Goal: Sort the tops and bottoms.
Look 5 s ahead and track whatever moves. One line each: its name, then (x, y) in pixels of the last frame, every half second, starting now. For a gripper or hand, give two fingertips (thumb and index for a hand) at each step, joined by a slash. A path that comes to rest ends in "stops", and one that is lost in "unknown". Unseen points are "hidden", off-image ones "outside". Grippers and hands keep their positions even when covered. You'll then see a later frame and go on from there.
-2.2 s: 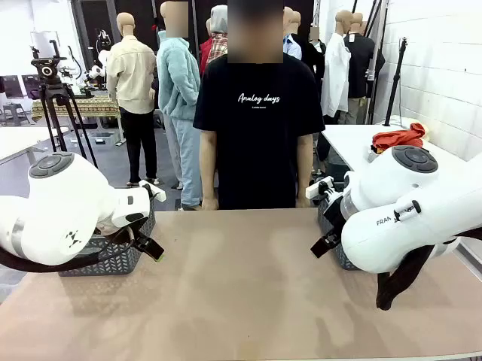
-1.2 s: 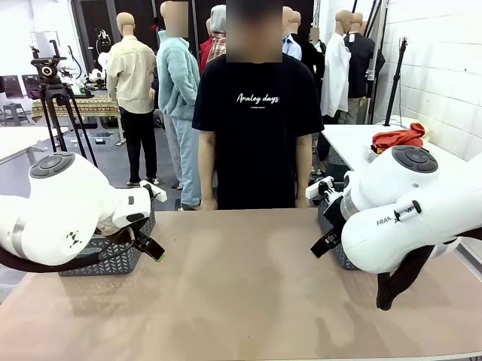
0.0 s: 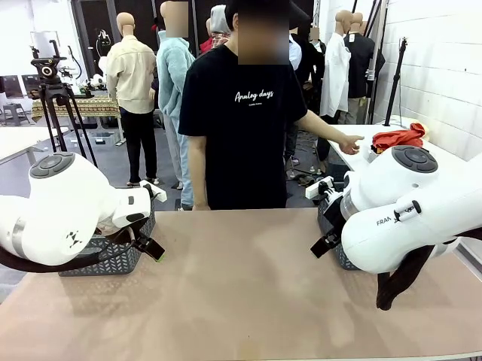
translucent plastic tray: (399, 158) (397, 157) (377, 149) (326, 143) (274, 163) (229, 175) (214, 194) (230, 224) (219, 212) (210, 159) (270, 107)
black shorts: hidden hidden hidden (325, 145) (273, 166) (227, 176) (213, 193) (230, 220) (230, 228) stops
red garment with yellow print: (398, 139) (396, 139) (377, 130) (329, 120) (278, 137) (244, 156) (229, 200) (230, 252) (230, 259) stops
black garment: (398, 150) (396, 150) (376, 141) (328, 134) (275, 152) (235, 165) (215, 170) hidden (236, 238) stops
hand on the left: (209, 220)/(204, 229) (210, 218)/(205, 227) (244, 197)/(242, 208) (293, 145)/(303, 169) (249, 147)/(249, 169) (212, 147)/(203, 160) (217, 151)/(210, 159) (244, 171)/(241, 180) (231, 157)/(224, 168) (206, 108)/(203, 122) (227, 103)/(238, 121)
hand on the right: (364, 138)/(359, 148) (369, 147)/(365, 160) (350, 135)/(349, 146) (313, 110)/(315, 119) (295, 108)/(301, 115) (267, 124)/(268, 143) (247, 166)/(246, 191) (256, 206)/(263, 218) (263, 205)/(274, 213) (269, 185)/(277, 202) (311, 128)/(305, 147)
robot's left gripper: (159, 259)/(136, 244) (159, 259)/(136, 244) (159, 259)/(136, 244) (159, 259)/(136, 244) (159, 259)/(136, 244) (155, 249)/(131, 236) (126, 209)/(103, 199) (109, 198)/(89, 189) stops
robot's right gripper: (339, 239)/(315, 256) (339, 239)/(315, 256) (339, 239)/(315, 256) (339, 239)/(315, 256) (339, 239)/(315, 256) (340, 212)/(315, 229) (370, 178)/(341, 189) (380, 182)/(351, 190) stops

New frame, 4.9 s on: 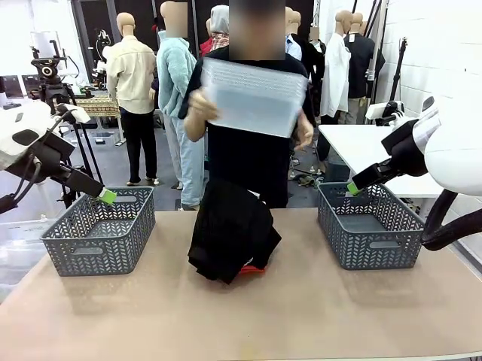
translucent plastic tray: (254, 98) (333, 134) (382, 149) (388, 156) stops
hand on the left: (207, 96)/(219, 112) (272, 131)/(280, 150) (252, 171)/(253, 186) (210, 202)/(205, 213) (213, 203)/(208, 214) (210, 203)/(206, 214) (210, 203)/(206, 214) (213, 203)/(208, 214) (216, 202)/(212, 214) outside outside
hand on the right: (301, 125)/(297, 147) (343, 135)/(338, 144) (362, 138)/(360, 146) (349, 154)/(348, 167) (315, 185)/(323, 190) (304, 194)/(312, 201) (297, 200)/(302, 208) (296, 202)/(300, 209) (297, 202)/(302, 210) outside outside
passer-by's right hand: outside outside outside outside outside outside outside (134, 165)/(134, 173) (186, 138)/(189, 144) (159, 134)/(162, 140) (143, 132)/(146, 138)

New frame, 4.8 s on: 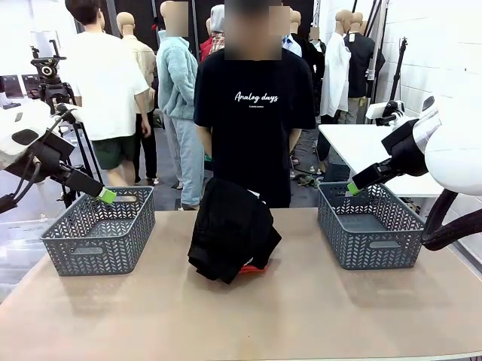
robot's left gripper: (110, 199)/(90, 190) (141, 187)/(122, 180) (175, 191)/(156, 186) (174, 191)/(155, 185) (238, 181)/(223, 168) (235, 192)/(220, 179) (236, 192)/(221, 178) (227, 176)/(205, 161) (235, 184)/(206, 177) (233, 189)/(204, 185) (235, 197)/(206, 193)

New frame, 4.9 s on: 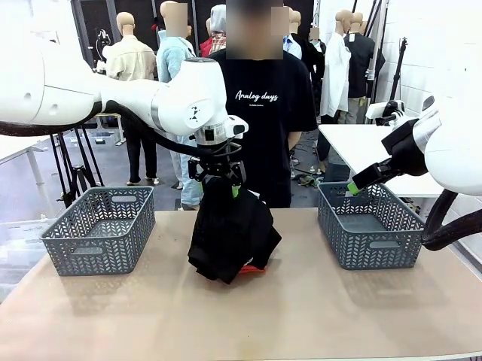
black shorts: (230, 229) (230, 230) (230, 231) (230, 232) (229, 230) (227, 224) (224, 219) (221, 207) (216, 188) (212, 165) (209, 138)
passer-by's right hand: outside outside outside outside outside outside outside outside outside (127, 200)/(128, 208) (21, 265)/(14, 277)
passer-by's left hand: outside outside outside outside outside outside outside (106, 149)/(103, 155) (87, 182)/(82, 189) (76, 202)/(70, 210) outside
robot's left gripper: (235, 195)/(205, 191) (236, 200)/(207, 196) (237, 204)/(208, 201) (237, 205)/(212, 203) (229, 208)/(217, 207) (223, 207)/(221, 207) (223, 205)/(221, 205) (215, 131)/(213, 131) (216, 127)/(213, 126) (204, 92)/(201, 92) (203, 81)/(201, 81)

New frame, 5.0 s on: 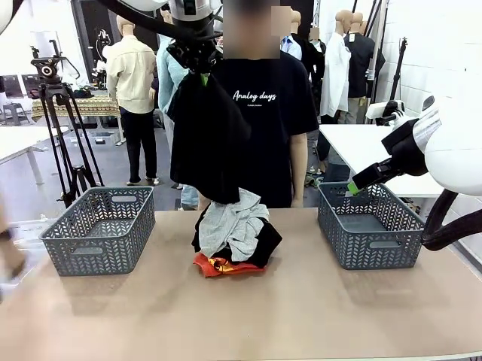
black shorts: (209, 138) (208, 138) (208, 138) (208, 138) (208, 138) (208, 138) (208, 138) (208, 138) (212, 138) (260, 122) (290, 112)
hand on the right: (291, 212)/(295, 221) (290, 212)/(294, 221) (291, 211)/(295, 220) (325, 162)/(328, 174) (342, 154)/(349, 168) (356, 147)/(366, 163) (356, 148)/(364, 164) (355, 149)/(362, 166) (354, 148)/(362, 166) (354, 146)/(361, 163) (354, 144)/(359, 160)
robot's left gripper: (203, 81)/(201, 81) (203, 81)/(201, 81) (203, 81)/(201, 81) (203, 81)/(201, 81) (203, 81)/(201, 81) (203, 81)/(201, 81) (203, 81)/(201, 81) (203, 81)/(201, 81) (204, 82)/(202, 82) (258, 58)/(256, 58) (290, 55)/(287, 55)
robot's right gripper: (381, 181)/(352, 189) (381, 181)/(352, 189) (381, 181)/(352, 189) (381, 181)/(352, 189) (381, 181)/(352, 189) (381, 181)/(352, 189) (381, 181)/(352, 189) (404, 177)/(373, 184) (458, 165)/(425, 170) stops

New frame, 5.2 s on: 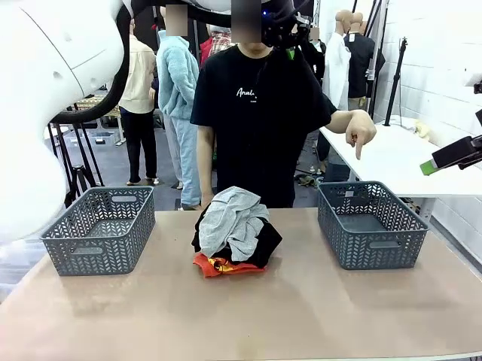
black shorts: (290, 112) (306, 128) (355, 147) (361, 176) (364, 193) (362, 205) (368, 221) (371, 227) stops
hand on the right: (353, 144)/(359, 159) (352, 145)/(358, 161) outside (303, 197)/(307, 204) (294, 193)/(297, 199) (294, 200)/(297, 206) (295, 201)/(298, 208) (297, 202)/(301, 209) stops
robot's left gripper: (290, 55)/(287, 55) (303, 68)/(300, 68) (347, 97)/(344, 98) (362, 131)/(360, 132) (368, 150)/(365, 150) (366, 169)/(364, 169) (378, 177)/(363, 180) (383, 153)/(353, 159) (387, 165)/(353, 171) stops

